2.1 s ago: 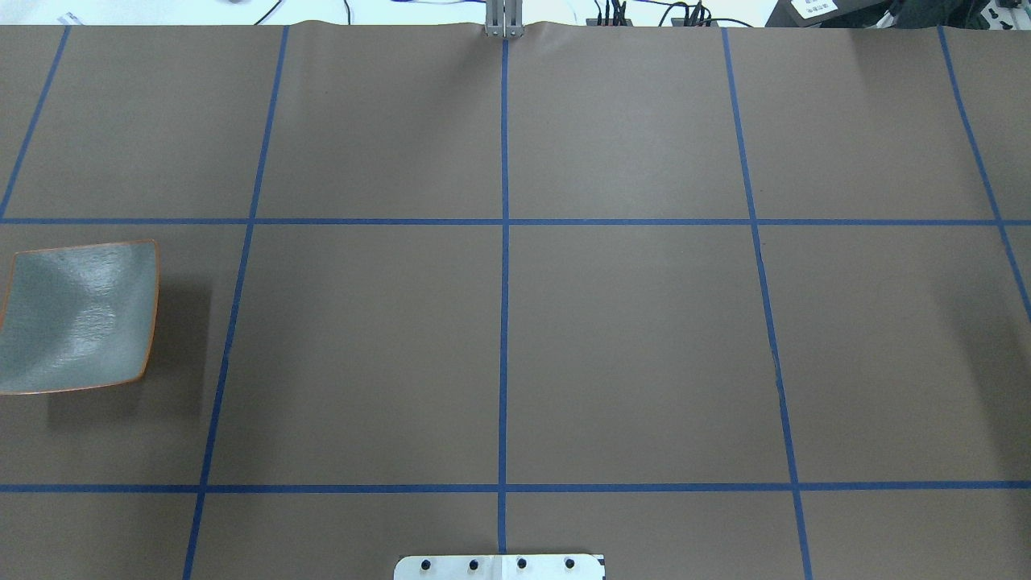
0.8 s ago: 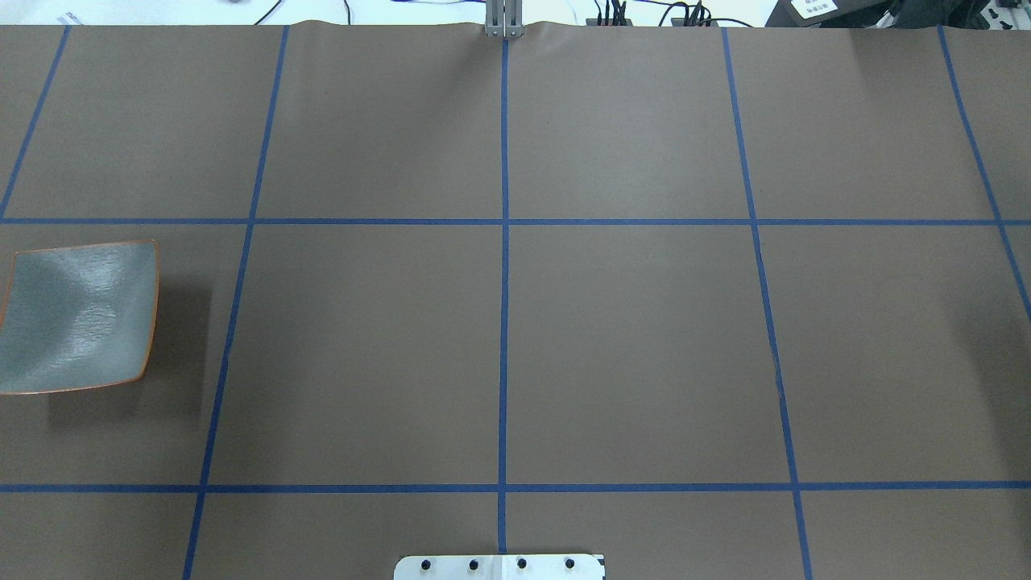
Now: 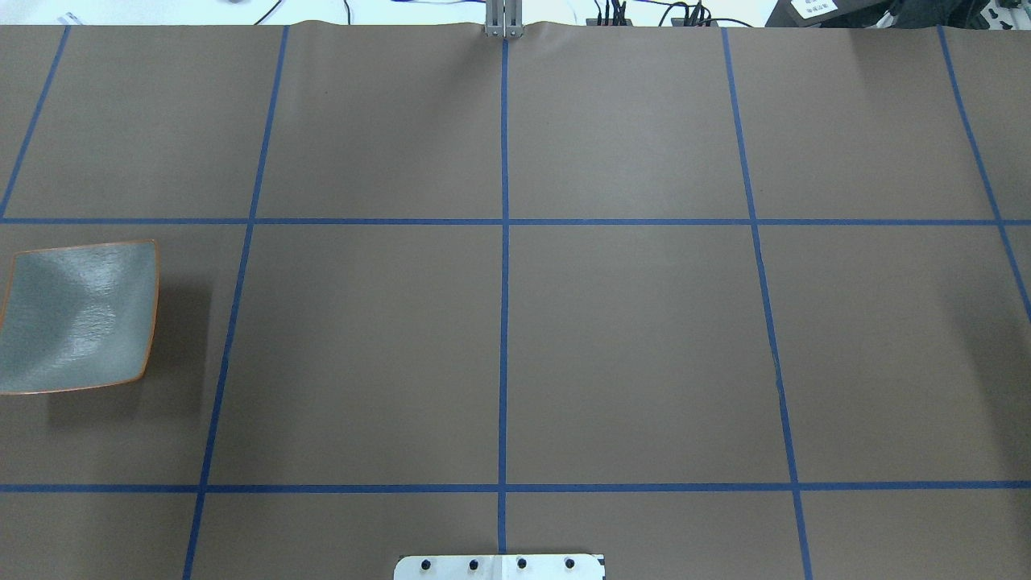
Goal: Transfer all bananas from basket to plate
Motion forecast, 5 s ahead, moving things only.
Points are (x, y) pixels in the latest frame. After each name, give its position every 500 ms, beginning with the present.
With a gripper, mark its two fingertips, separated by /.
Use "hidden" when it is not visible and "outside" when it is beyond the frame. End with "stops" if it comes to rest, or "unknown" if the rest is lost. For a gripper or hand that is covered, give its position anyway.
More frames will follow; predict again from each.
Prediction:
curved bright yellow banana: hidden hidden hidden hidden (798, 160) (673, 195) (581, 216) (537, 224) (517, 221) (493, 209) (481, 211)
robot's left gripper: outside outside outside outside/(10, 160) (116, 151)/(175, 123) (207, 141)/(266, 108) (267, 143)/(320, 115) (315, 143)/(366, 107) (379, 156)/(422, 109) (418, 174)/(454, 119) (450, 192)/(487, 138)
robot's right gripper: outside outside outside (985, 174)/(1017, 172) (745, 194)/(776, 193) (629, 225)/(660, 224) (565, 241)/(595, 243) (527, 249)/(557, 253) (508, 243)/(537, 250) (487, 232)/(516, 242) (474, 233)/(503, 243)

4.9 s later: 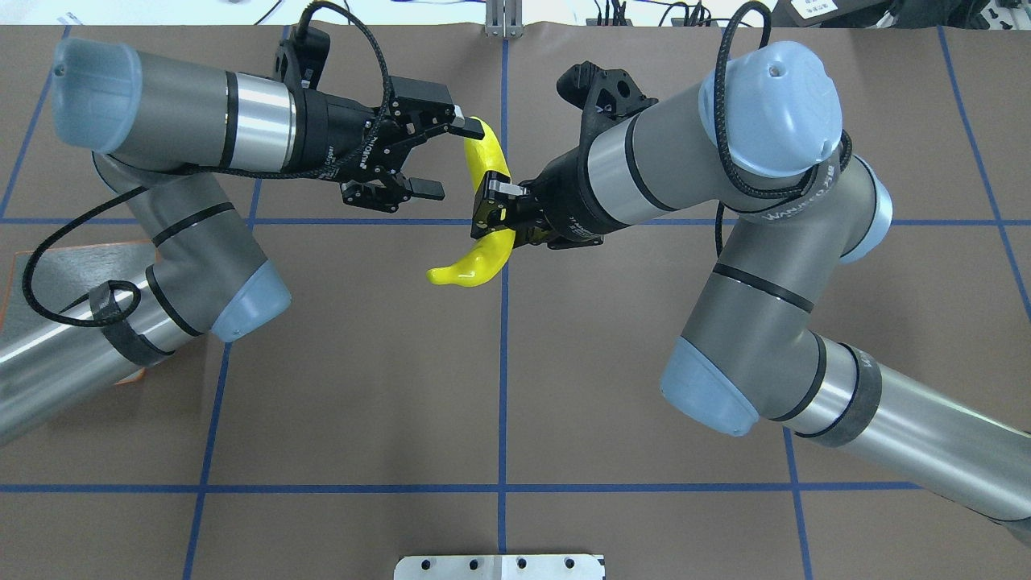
curved bright yellow banana: (483, 209) (476, 217) (473, 224) (471, 228) (471, 229) (388, 240) (289, 253) (167, 258) (95, 282) (45, 311) (35, 316)
robot's left gripper: (442, 188)/(478, 133) (456, 198)/(494, 149) (465, 207)/(501, 165) (473, 206)/(502, 172) (482, 204)/(499, 185) (469, 208)/(485, 190) (342, 231)/(356, 215) (185, 231)/(201, 221) (112, 256)/(133, 249) (62, 287)/(86, 283) (46, 297)/(71, 293)
robot's right gripper: (477, 231)/(506, 240) (469, 244)/(499, 253) (465, 248)/(495, 257) (464, 247)/(494, 256) (463, 244)/(496, 255) (462, 223)/(532, 246) (537, 207)/(600, 233) (583, 194)/(643, 222) (612, 194)/(670, 221) stops

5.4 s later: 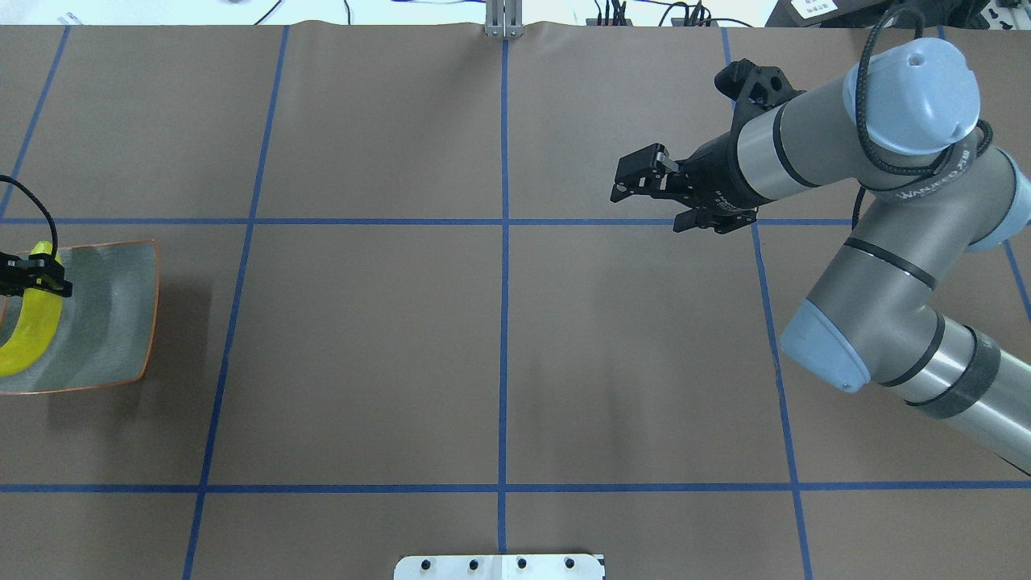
curved bright yellow banana: (32, 316) (46, 313) (61, 309) (75, 306) stops
robot's left gripper: (45, 294)/(70, 291) (47, 288)/(73, 285) (45, 288)/(73, 285) (34, 289)/(78, 284) (40, 284)/(84, 279) (17, 260)/(63, 251) (4, 259)/(53, 250) stops
robot's right gripper: (616, 196)/(674, 223) (616, 196)/(673, 223) (616, 196)/(673, 224) (616, 197)/(674, 224) (623, 197)/(680, 225) (705, 207)/(762, 230) (890, 222)/(949, 232) outside outside outside outside

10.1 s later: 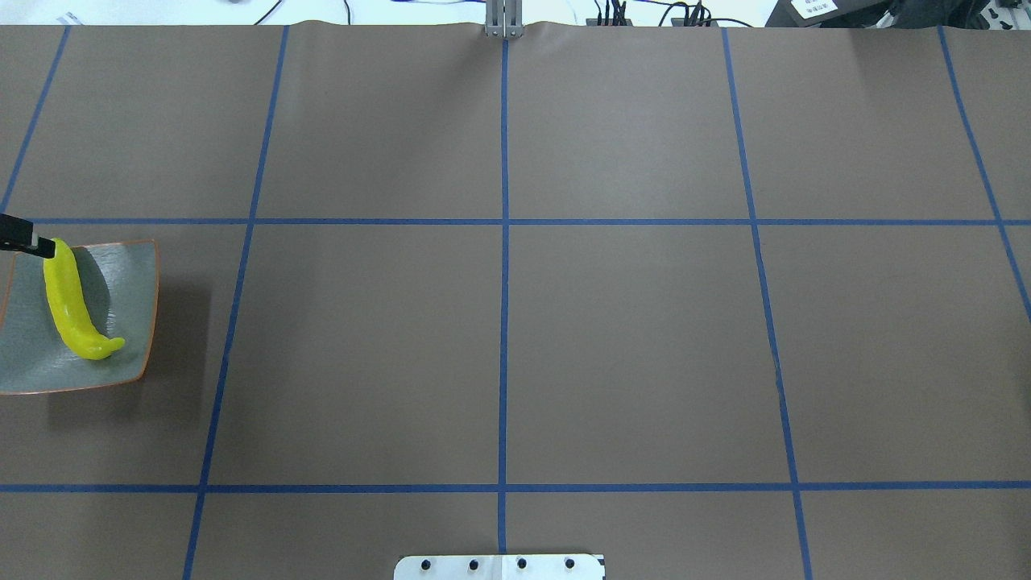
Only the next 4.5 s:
golden yellow banana: hidden hidden hidden (1002, 177) (914, 162) (762, 156) (693, 164) (623, 172) (561, 187) (534, 195)
robot's left gripper: outside/(53, 251) (3, 259)/(57, 249) (31, 238)/(83, 224) (100, 182)/(149, 157) (207, 159)/(254, 125) (293, 154)/(340, 111) (334, 141)/(379, 91) (381, 148)/(427, 94) (406, 151)/(453, 94) (442, 151)/(481, 87)
robot's right gripper: outside outside outside outside (917, 194)/(937, 191) (757, 181)/(780, 184) (664, 185)/(688, 190) (607, 197)/(631, 203) (544, 219)/(569, 226) (519, 226)/(543, 235)

